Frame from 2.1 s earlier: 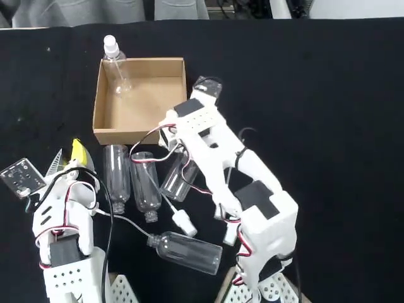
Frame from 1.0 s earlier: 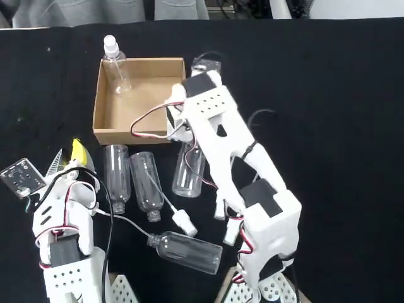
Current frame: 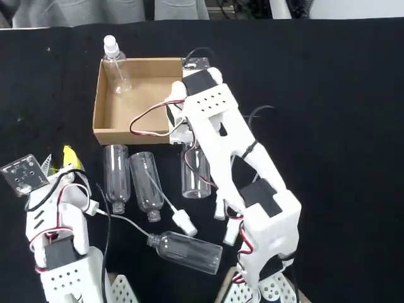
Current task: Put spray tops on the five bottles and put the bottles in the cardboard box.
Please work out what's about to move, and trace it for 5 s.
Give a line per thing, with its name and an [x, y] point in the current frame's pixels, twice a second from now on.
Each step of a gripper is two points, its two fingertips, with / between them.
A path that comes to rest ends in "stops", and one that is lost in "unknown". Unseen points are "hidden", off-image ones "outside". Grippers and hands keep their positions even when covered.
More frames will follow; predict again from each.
clear plastic bottle: [195, 165] [199, 161] [204, 156] [206, 155] [206, 155] [206, 155] [206, 156] [205, 158] stops
white spray top with tube: [105, 213] [105, 213] [105, 213] [105, 213] [105, 213] [105, 213] [105, 213] [105, 214] [104, 219] [102, 220] [97, 224]
left gripper: [52, 153]/[66, 145] [49, 161]/[64, 153] [53, 171]/[69, 164] [57, 183]/[74, 175] [62, 195]/[80, 183] [66, 205]/[82, 189] [68, 211]/[82, 194] [71, 214]/[82, 197] [75, 216]/[84, 202] [74, 215]/[83, 203] [71, 215]/[81, 204]
right gripper: [181, 150]/[207, 148] [186, 146]/[213, 145] [191, 141]/[217, 142] [193, 140]/[219, 140] [193, 140]/[219, 140] [193, 140]/[219, 140] [192, 141]/[219, 142] [192, 144]/[218, 145] stops

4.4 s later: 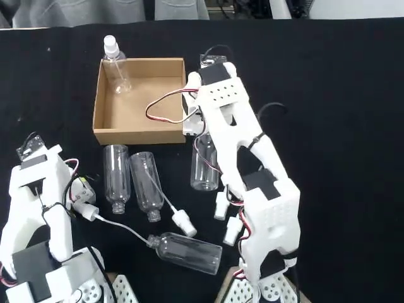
clear plastic bottle: [205, 158] [205, 159] [204, 159] [203, 160] [203, 155] [205, 152] [209, 154] [211, 154] [208, 148] [204, 143] [195, 142]
white spray top with tube: [104, 219] [98, 223] [92, 227] [86, 230] [84, 229] [84, 229] [84, 229] [84, 229] [84, 229] [84, 228] [82, 225]
clear plastic bottle: [186, 252] [186, 256] [185, 260] [185, 263] stops
left gripper: [75, 215]/[83, 203] [72, 215]/[81, 204] [68, 215]/[79, 205] [65, 215]/[76, 206] [62, 213]/[73, 204] [62, 213]/[73, 204] [62, 213]/[73, 204] [62, 213]/[73, 204] [62, 213]/[73, 204] [62, 212]/[73, 203] [60, 210]/[71, 201]
right gripper: [192, 144]/[218, 145] [191, 144]/[218, 145] [191, 144]/[218, 145] [191, 145]/[217, 146] [190, 140]/[218, 141] [191, 137]/[220, 138] [194, 139]/[224, 141] [196, 139]/[226, 141] [194, 133]/[224, 136] [190, 129]/[220, 130] [181, 133]/[210, 126]

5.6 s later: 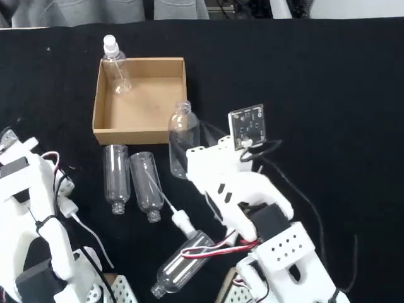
clear plastic bottle: [184, 141] [184, 142] [184, 143] [184, 141] [184, 140] [181, 142] [169, 150] [166, 149] stops
white spray top with tube: [80, 222] [69, 199] [59, 169] [50, 141] [53, 118] [61, 104] [61, 108] [66, 108] [79, 111] [83, 116] [97, 122]
left gripper: [58, 207]/[69, 198] [47, 184]/[58, 174] [33, 157]/[43, 145] [20, 132]/[29, 119] [21, 111]/[29, 97] [27, 96]/[35, 83] [25, 100]/[33, 87] [28, 98]/[36, 85] [41, 97]/[49, 85] [45, 102]/[54, 89] [59, 104]/[67, 92]
right gripper: [170, 138]/[198, 121] [169, 136]/[195, 120] [170, 138]/[195, 121] [168, 138]/[194, 120] [167, 138]/[193, 119] [164, 142]/[189, 122] [151, 157]/[173, 132] [148, 156]/[170, 132] stops

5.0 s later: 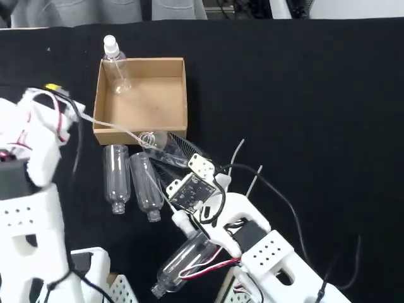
white spray top with tube: [97, 122] [119, 129] [129, 132] [139, 134] [144, 137] [149, 140] [149, 143] [148, 142] stops
left gripper: [59, 104]/[67, 92] [83, 106]/[90, 93] [102, 109]/[111, 98] [120, 111]/[131, 104] [125, 111]/[138, 105] [131, 114]/[147, 108] [129, 126]/[156, 119] [129, 133]/[159, 127] [120, 126]/[146, 121] [101, 120]/[128, 111] [82, 114]/[111, 102]

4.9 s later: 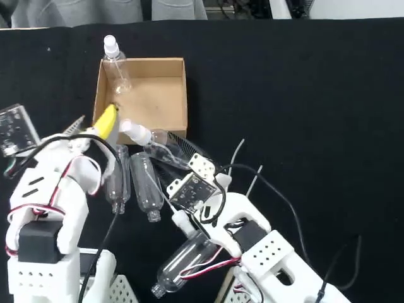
clear plastic bottle: [165, 148] [166, 149] [166, 147] [167, 146] [168, 145] [161, 141] stops
white spray top with tube: [147, 140] [148, 138] [150, 137] [151, 136] [159, 140] [163, 145] [167, 145] [163, 146] stops
left gripper: [85, 115]/[114, 104] [71, 109]/[97, 94] [89, 108]/[115, 98] [107, 107]/[133, 102] [117, 109]/[143, 107] [125, 112]/[151, 112] [129, 114]/[154, 114] [88, 107]/[116, 100] [57, 108]/[83, 98] [47, 127]/[68, 116] [37, 145]/[52, 135]
right gripper: [148, 157]/[168, 131] [148, 157]/[169, 131] [148, 156]/[169, 130] [148, 155]/[170, 128] [150, 156]/[171, 129] [151, 157]/[171, 129] [153, 153]/[174, 126] stops

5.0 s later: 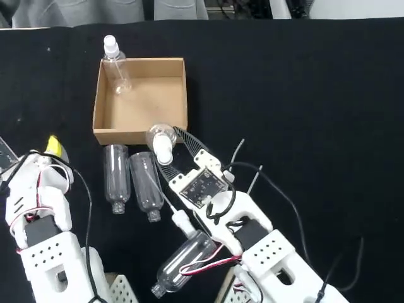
clear plastic bottle: [161, 138] [161, 138] [160, 132] [155, 116] [145, 91] [132, 82] [126, 83] [121, 86] [114, 92] [107, 93] [105, 91]
white spray top with tube: [163, 146] [163, 146] [160, 138] [154, 120] [141, 91] [127, 76] [121, 75] [116, 77] [108, 83] [102, 83] [99, 78]
left gripper: [37, 145]/[52, 135] [43, 154]/[59, 145] [44, 156]/[60, 147] stops
right gripper: [153, 153]/[174, 126] [153, 153]/[174, 126] [151, 148]/[172, 120] [146, 132]/[168, 103] [132, 106]/[156, 77] [118, 91]/[143, 66] [114, 90]/[137, 69] [111, 93]/[134, 75] [106, 99]/[127, 82] [99, 100]/[121, 83] [97, 98]/[119, 81]

